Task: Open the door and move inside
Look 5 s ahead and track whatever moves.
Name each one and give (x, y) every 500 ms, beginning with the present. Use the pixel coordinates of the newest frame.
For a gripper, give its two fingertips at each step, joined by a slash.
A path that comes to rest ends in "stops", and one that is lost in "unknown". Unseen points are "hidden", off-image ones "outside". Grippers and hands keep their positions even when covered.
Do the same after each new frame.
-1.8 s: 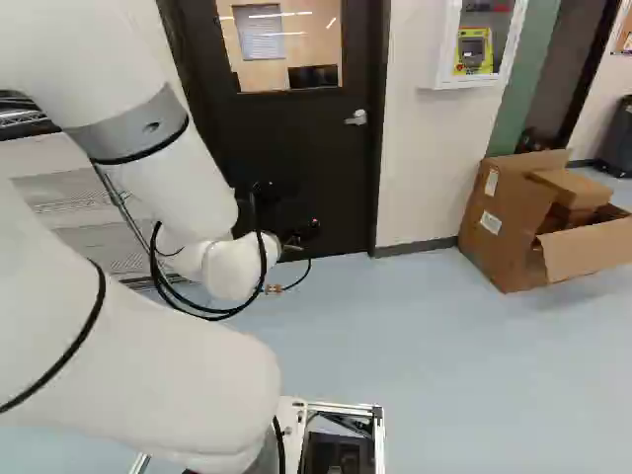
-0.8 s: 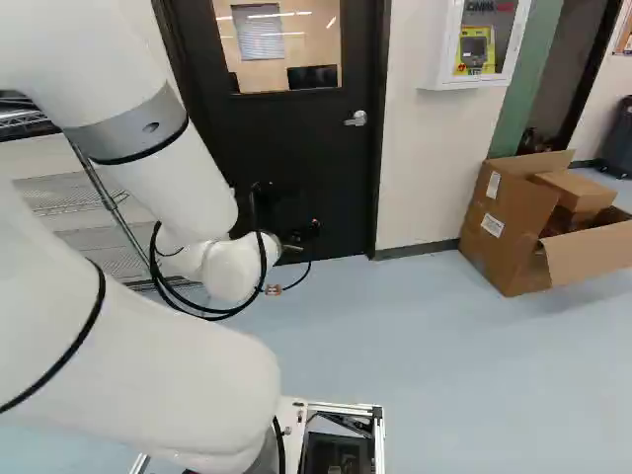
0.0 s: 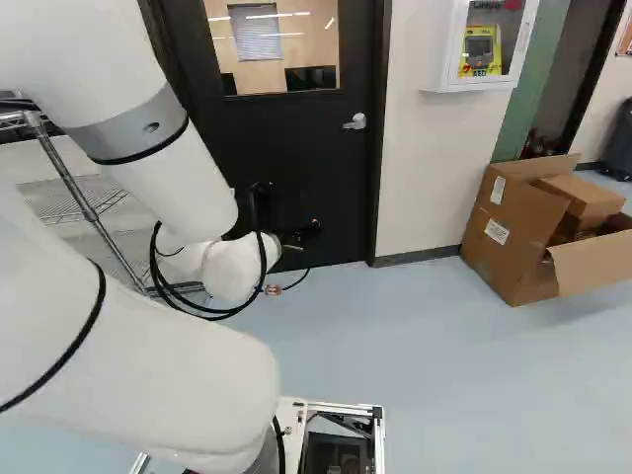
dark door with window and lever handle: (280, 124) (277, 127) (274, 130) (268, 133) (259, 136) (255, 139) (256, 142) (247, 146) (233, 149) stops
black robot gripper: (309, 220)/(317, 223) (309, 220)/(317, 223) (309, 220)/(317, 223) (309, 220)/(317, 223) (309, 220)/(317, 223) (309, 220)/(317, 223) (309, 220)/(317, 223) (309, 220)/(317, 223) (311, 219)/(319, 222) (315, 209)/(322, 212) (317, 198)/(325, 201)

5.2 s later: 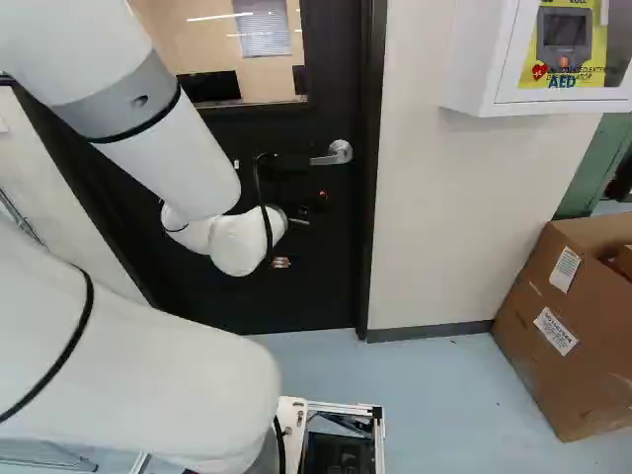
black robot gripper: (317, 193)/(325, 196) (318, 179)/(326, 182) (318, 164)/(326, 167) (318, 155)/(326, 158) (317, 150)/(325, 153) (317, 145)/(325, 148) (318, 154)/(326, 157) (318, 166)/(326, 168) (318, 176)/(326, 179) stops

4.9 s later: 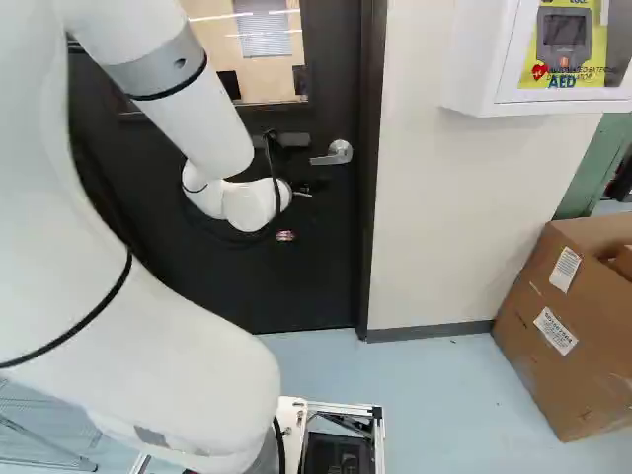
black robot gripper: (318, 177)/(326, 180) (317, 167)/(325, 170) (316, 155)/(324, 158) (317, 150)/(325, 152) (320, 150)/(328, 153) (323, 156)/(330, 159) (324, 167)/(331, 170) (324, 178)/(332, 181) (324, 183)/(332, 186) (328, 185)/(336, 188) (332, 182)/(340, 185)

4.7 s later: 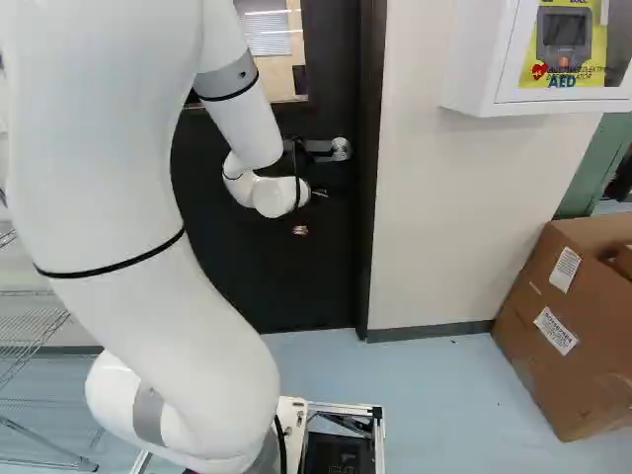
dark door with window and lever handle: (233, 148) (232, 148) (231, 147) (229, 145) (227, 144) (224, 143) (222, 141) stops
black robot gripper: (331, 185)/(339, 188) (333, 180)/(341, 183) (332, 176)/(340, 179) (329, 172)/(336, 174) (324, 168)/(330, 171) (315, 166)/(322, 168) (307, 163)/(314, 165) (302, 164)/(309, 166) (301, 167)/(308, 169) (300, 171)/(307, 174) (301, 175)/(308, 178)

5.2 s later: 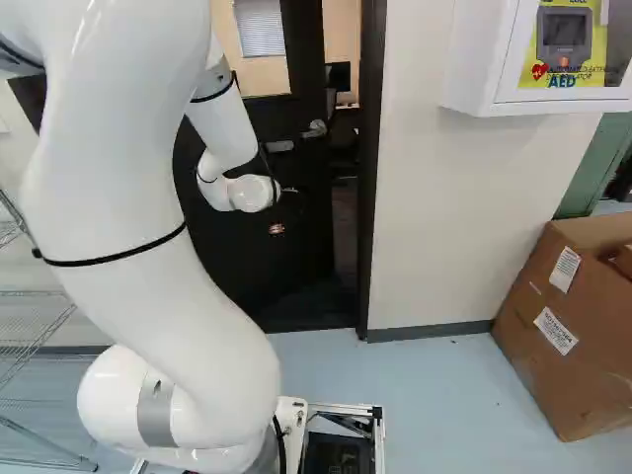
dark door with window and lever handle: (218, 140) (218, 140) (218, 140) (218, 140) (218, 141) (218, 142) (219, 146) (220, 149) (217, 153) (206, 159) (200, 165)

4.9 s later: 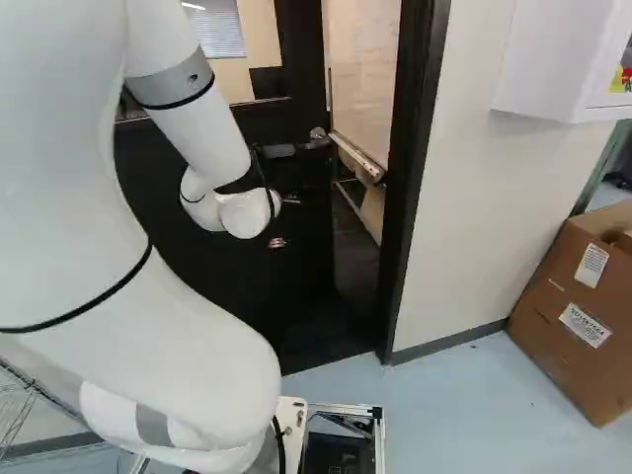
dark door with window and lever handle: (199, 164) (200, 168) (200, 172) (200, 172) (196, 171) (193, 170) (188, 170) (183, 169) (177, 168) (170, 168) (164, 168)
black robot gripper: (302, 185)/(310, 188) (302, 185)/(310, 188) (302, 186)/(310, 189) (301, 185)/(309, 188) (296, 181)/(304, 184) (291, 177)/(299, 180) (286, 174)/(294, 177) (279, 172)/(287, 175) (273, 170)/(280, 173) (266, 168)/(273, 171) (259, 166)/(265, 169)

